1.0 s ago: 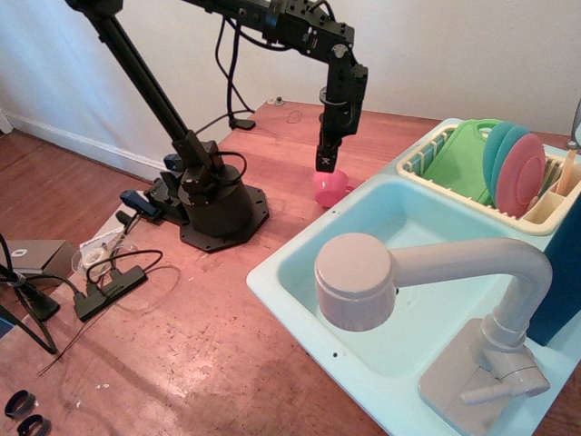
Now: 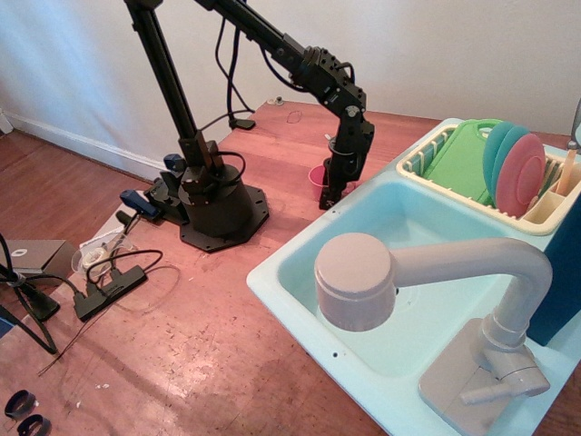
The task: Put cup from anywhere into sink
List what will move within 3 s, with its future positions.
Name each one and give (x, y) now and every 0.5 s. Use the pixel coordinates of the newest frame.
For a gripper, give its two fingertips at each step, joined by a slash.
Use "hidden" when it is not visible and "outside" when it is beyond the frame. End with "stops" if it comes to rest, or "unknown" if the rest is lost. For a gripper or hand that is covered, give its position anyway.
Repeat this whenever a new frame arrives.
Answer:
pink plastic cup: (329, 184) (335, 184) (343, 144) (389, 101) (418, 163) (414, 197) (407, 184)
black robot gripper: (325, 209)/(332, 183) (328, 206)/(333, 186) (337, 164)/(340, 146) (375, 127)/(380, 108) (393, 193)/(399, 171) (387, 218)/(395, 194) (381, 175)/(390, 144)

